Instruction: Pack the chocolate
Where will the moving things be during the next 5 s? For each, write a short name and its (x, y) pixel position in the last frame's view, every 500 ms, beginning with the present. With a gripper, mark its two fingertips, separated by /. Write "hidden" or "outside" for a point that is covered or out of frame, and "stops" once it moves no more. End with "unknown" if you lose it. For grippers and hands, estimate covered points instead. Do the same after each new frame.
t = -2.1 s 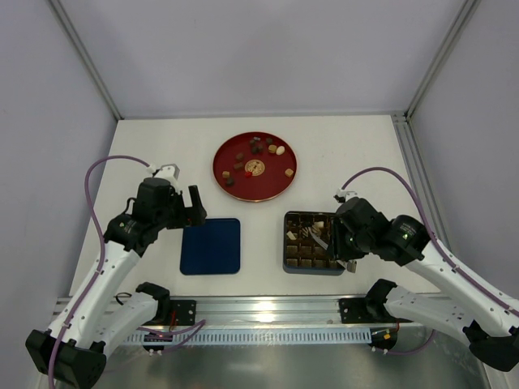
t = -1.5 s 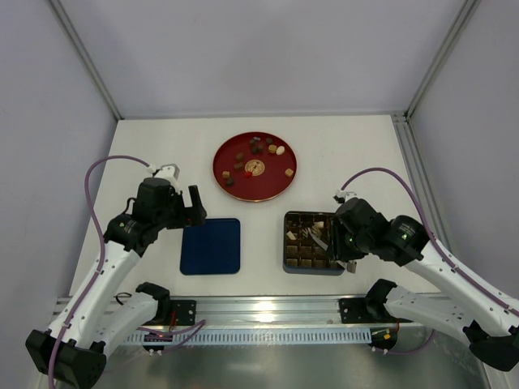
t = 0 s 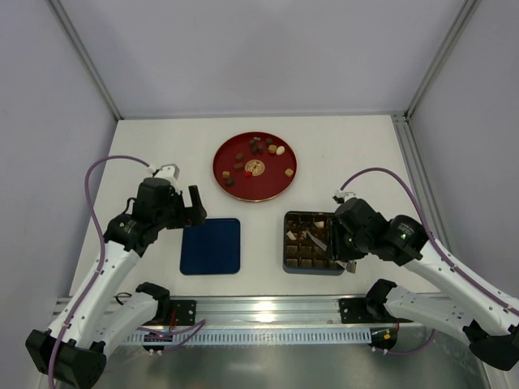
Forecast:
metal tongs: (328, 249) (332, 210) (341, 170) (350, 155) (353, 158) stops
robot's left gripper: (177, 216)/(206, 213) (177, 216)/(206, 213) (177, 216)/(206, 213) (177, 216)/(206, 213) (177, 216)/(206, 213) (177, 216)/(206, 213) (178, 217)/(206, 214) (179, 219)/(207, 216) (182, 224)/(209, 219) (220, 241)/(239, 240) (239, 237)/(242, 237)
robot's right gripper: (327, 254)/(337, 253) (322, 240)/(332, 239) (339, 171)/(349, 173) (347, 161)/(356, 163) (347, 166)/(357, 168) (343, 168)/(359, 172) (339, 172)/(359, 177) (342, 160)/(364, 167) (330, 168)/(354, 173) (315, 183)/(339, 183) (318, 189)/(342, 190)

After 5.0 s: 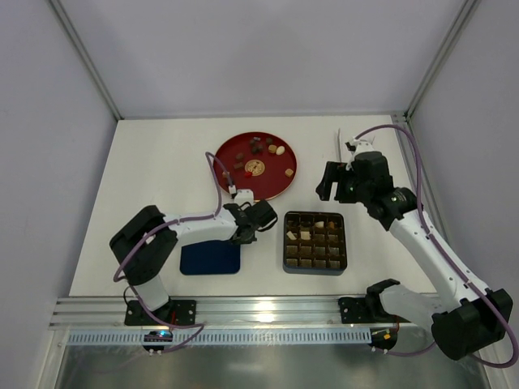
dark blue square lid: (210, 246) (210, 246) (224, 236) (229, 235) (234, 235) (238, 235) (240, 235) (244, 232) (265, 215) (295, 193) (302, 185)
robot's left gripper: (239, 237)/(242, 237) (240, 235)/(241, 235) (249, 221)/(249, 221) (252, 218)/(252, 218) (259, 219)/(259, 219) (263, 218)/(263, 218) (265, 218)/(266, 218) (249, 206)/(272, 203) (224, 183)/(253, 186) (240, 195)/(268, 218) (275, 206)/(293, 235)
robot's right gripper: (318, 189)/(342, 190) (317, 200)/(340, 201) (309, 214)/(329, 216) (286, 228)/(301, 227) (258, 238)/(271, 237) (252, 237)/(261, 237) (255, 234)/(257, 234) (257, 231)/(259, 231) (285, 212)/(286, 212) (321, 199)/(322, 200) (322, 191)/(323, 192)

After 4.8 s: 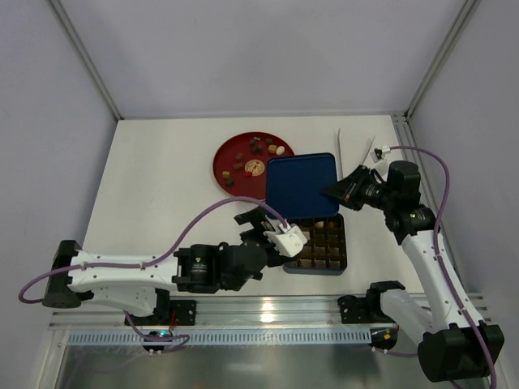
dark blue square lid: (302, 186) (303, 185) (305, 184) (306, 184) (305, 182) (304, 181) hidden (286, 190) (290, 203) (292, 214) (289, 222)
chocolate box with grid compartments: (315, 243) (315, 243) (315, 243) (315, 243) (315, 243) (315, 243) (315, 243) (315, 243) (315, 243) (310, 243) (294, 242)
robot's left gripper: (262, 206)/(284, 235) (295, 207)/(306, 234) (308, 205)/(310, 214) (312, 203)/(312, 204) (313, 202)/(313, 203) (311, 198)/(311, 199) (295, 180)/(297, 181) (282, 186)/(283, 186) (281, 194)/(282, 193) (276, 202)/(277, 202) (273, 215)/(273, 214)
robot's right gripper: (322, 190)/(323, 191) (323, 188)/(324, 190) (325, 189)/(326, 190) (326, 189)/(328, 190) (323, 183)/(333, 193) (332, 165)/(347, 176) (360, 149)/(376, 164) (355, 206)/(368, 219) (362, 229)/(363, 230) (339, 241)/(340, 242) (323, 237)/(325, 238)

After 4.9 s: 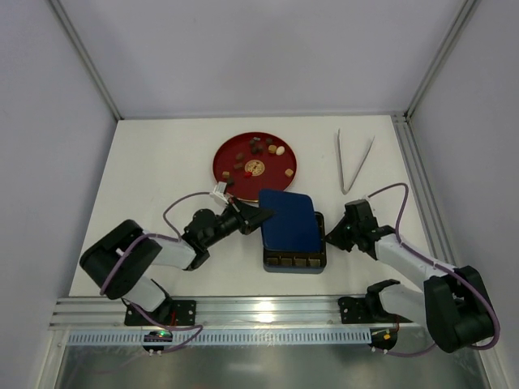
dark blue square lid: (289, 221) (288, 228) (286, 232) (288, 233) (290, 234) (289, 237) stops
robot's left gripper: (273, 211)/(273, 211) (274, 216)/(274, 216) (268, 221)/(268, 220) (271, 222)/(271, 222) (274, 223)/(274, 222) (272, 229)/(272, 226) (264, 233)/(266, 227) (260, 233)/(262, 226) (255, 232)/(257, 225) (251, 234)/(252, 226) (249, 235)/(250, 232)
robot's right gripper: (325, 238)/(327, 239) (318, 234)/(320, 235) (316, 229)/(318, 230) stops

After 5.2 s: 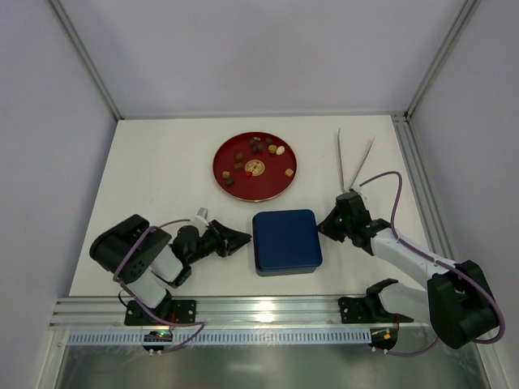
robot's left gripper: (249, 237)/(250, 234) (250, 241)/(250, 240) (252, 242)/(252, 242) (253, 243)/(253, 242) (254, 242)/(254, 241) (250, 235)/(251, 229) (242, 221)/(250, 215) (240, 244)/(251, 240) (242, 244)/(254, 240) (247, 245)/(259, 242) (251, 244)/(260, 242)

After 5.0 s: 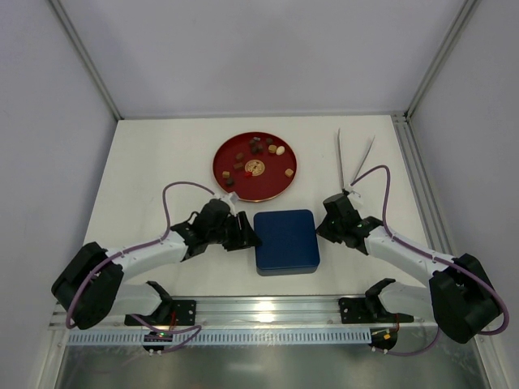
dark blue square lid: (286, 239) (287, 239) (289, 236) (290, 235) (291, 235) (292, 234) (292, 233) (292, 233) (291, 233) (283, 232) (281, 230)
chocolate box with grid compartments: (287, 244) (287, 243) (289, 240) (290, 239) (291, 239) (292, 238) (292, 237) (292, 237) (291, 237) (283, 236) (281, 234)
robot's left gripper: (250, 244)/(260, 242) (254, 242)/(262, 240) (256, 240)/(264, 238) (258, 239)/(266, 236) (258, 239)/(266, 236) (259, 238)/(267, 236) (260, 238)/(268, 236) (259, 237)/(267, 234) (258, 237)/(266, 234) (253, 232)/(261, 230) (250, 230)/(258, 227)
robot's right gripper: (317, 230)/(319, 231) (318, 230)/(320, 231) (320, 229)/(324, 231) (318, 204)/(328, 209) (312, 212)/(323, 216) (309, 210)/(320, 214) (307, 208)/(317, 212) (312, 217)/(322, 221) (315, 236)/(324, 239) (307, 243)/(314, 246) (304, 241)/(310, 244)

